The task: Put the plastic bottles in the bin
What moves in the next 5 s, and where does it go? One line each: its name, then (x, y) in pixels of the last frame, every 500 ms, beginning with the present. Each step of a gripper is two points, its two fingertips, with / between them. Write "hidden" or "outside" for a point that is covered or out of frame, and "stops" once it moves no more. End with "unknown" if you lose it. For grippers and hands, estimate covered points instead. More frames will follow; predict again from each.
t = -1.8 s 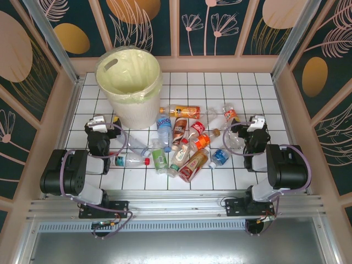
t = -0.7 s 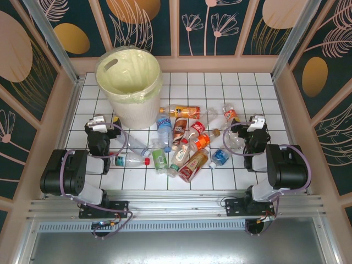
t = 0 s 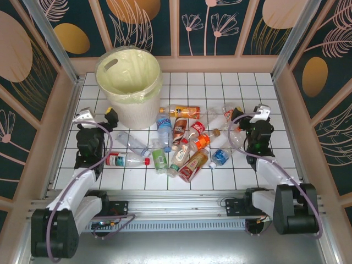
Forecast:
clear unlabelled bottle with white cap: (234, 138) (234, 138) (234, 138) (234, 138) (234, 137) (234, 131) (234, 130) (234, 130) (234, 130) (235, 128) (234, 127)
robot's left gripper: (90, 113)/(109, 108) (131, 122)/(145, 122) (156, 126)/(166, 131) (159, 126)/(168, 132) (159, 127)/(169, 132) (160, 127)/(170, 132) (160, 126)/(170, 131) (161, 126)/(171, 130) (164, 124)/(174, 129) (166, 123)/(176, 128) (164, 122)/(175, 126)
robot's right gripper: (239, 108)/(258, 112) (227, 112)/(243, 117) (223, 124)/(238, 127) (224, 130)/(238, 131) (224, 132)/(238, 131) (224, 125)/(237, 124) (226, 120)/(241, 122) (227, 124)/(242, 125) (228, 123)/(242, 125) (231, 121)/(244, 122) (230, 115)/(243, 116)

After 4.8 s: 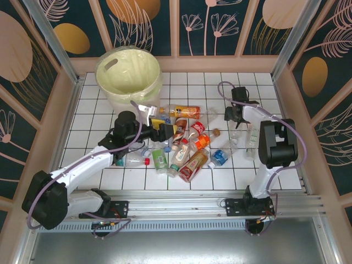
clear unlabelled bottle with white cap: (235, 128) (234, 126) (234, 126) (233, 125) (234, 119) (226, 104) (215, 112) (207, 116) (204, 117) (201, 119) (200, 118)
robot's left gripper: (165, 123)/(176, 127) (163, 122)/(175, 126) (163, 123)/(174, 127) (163, 123)/(174, 127) (163, 123)/(174, 127) (168, 112)/(178, 116) (174, 103)/(183, 105) (186, 101)/(192, 104) (196, 105)/(202, 109) (200, 106)/(205, 110) (201, 106)/(204, 108)
robot's right gripper: (230, 116)/(243, 117) (229, 117)/(245, 119) (227, 122)/(241, 125) (226, 124)/(239, 125) (228, 117)/(241, 118) (218, 101)/(230, 101) (205, 109)/(214, 108) (199, 114)/(205, 111) (195, 117)/(200, 113) (193, 120)/(198, 115) (193, 120)/(198, 115)

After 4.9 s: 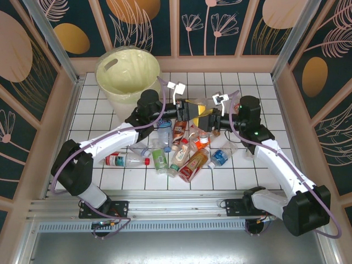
clear unlabelled bottle with white cap: (200, 119) (195, 108) (161, 57) (142, 67) (133, 76) (135, 81) hidden hidden hidden hidden hidden
robot's left gripper: (201, 106)/(204, 108) (197, 97)/(202, 99) (157, 45)/(167, 46) (126, 45)/(138, 45) (127, 61)/(138, 61) (132, 74)/(142, 75) (135, 83)/(145, 84) (132, 83)/(150, 83) (124, 68)/(144, 68) (143, 88)/(159, 93) (165, 119)/(177, 129)
robot's right gripper: (193, 120)/(197, 115) (194, 121)/(202, 114) (204, 121)/(214, 113) (206, 120)/(218, 113) (204, 123)/(217, 117) (203, 125)/(216, 120) (204, 123)/(218, 120) (207, 122)/(222, 122) (215, 126)/(232, 131) (225, 136)/(241, 147) (226, 145)/(237, 154)

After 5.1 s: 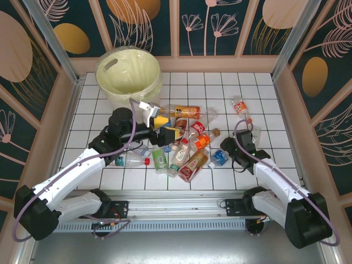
blue-label bottle with white cap: (223, 154) (220, 152) (219, 145) (217, 138) (216, 131) (215, 129) (215, 128) (210, 119) (198, 85) (173, 58) (147, 54)
robot's left gripper: (168, 120)/(179, 130) (174, 123)/(183, 134) (177, 126)/(187, 135) (191, 131)/(201, 139) (201, 131)/(211, 135) (211, 133)/(218, 136) (213, 133)/(217, 135) (209, 126)/(216, 128) (198, 92)/(206, 96) (163, 56)/(174, 59) (135, 59)/(146, 61)
robot's right gripper: (225, 144)/(235, 153) (222, 141)/(232, 150) (223, 140)/(231, 147) (222, 130)/(230, 133) (215, 116)/(221, 118) (213, 113)/(219, 115) (212, 113)/(220, 114) (216, 111)/(229, 110) (214, 128)/(225, 115) stops

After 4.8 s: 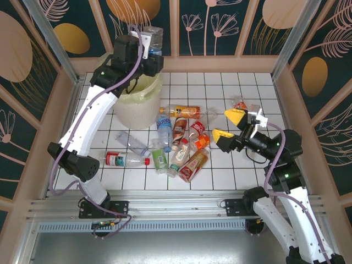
blue-label bottle with white cap: (154, 50) (138, 59) (136, 74) (136, 84) hidden hidden hidden hidden hidden hidden hidden
robot's left gripper: (148, 57)/(159, 59) (132, 65)/(143, 66) (131, 80)/(141, 81) (131, 88)/(142, 89) (131, 91)/(143, 93) (130, 90)/(147, 92) (125, 78)/(145, 79) (135, 83)/(152, 87) (169, 107)/(181, 117) (187, 120)/(196, 129) (191, 121)/(200, 130)
robot's right gripper: (213, 129)/(224, 113) (213, 129)/(224, 113) (211, 124)/(222, 111) (210, 121)/(222, 111) (209, 121)/(221, 111) (208, 120)/(221, 112) (212, 119)/(226, 116) (220, 116)/(236, 117) (226, 110)/(241, 113) (234, 107)/(248, 109) (236, 111)/(250, 111)

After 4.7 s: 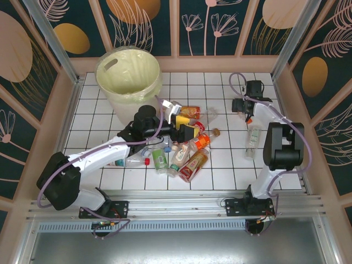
small red-orange-label bottle with orange cap: (241, 109) (241, 108) (240, 107) (238, 106) (222, 100) (204, 106) (199, 110) (199, 110) (198, 107) (191, 90) (158, 61)
robot's left gripper: (190, 121)/(198, 129) (193, 123)/(201, 130) (194, 123)/(202, 131) (193, 121)/(202, 127) (192, 110)/(202, 114) (192, 104)/(202, 106) (197, 101)/(203, 102) (198, 100)/(202, 101) (197, 98)/(202, 100) (191, 82)/(197, 84) (157, 52)/(168, 54)
robot's right gripper: (237, 107)/(252, 107) (236, 113)/(251, 113) (236, 115)/(249, 115) (236, 112)/(246, 112) (219, 106)/(229, 106) (201, 112)/(207, 110) (194, 118)/(200, 116) (194, 118)/(200, 116) (193, 121)/(203, 115) (197, 125)/(207, 117) (203, 120)/(215, 111)

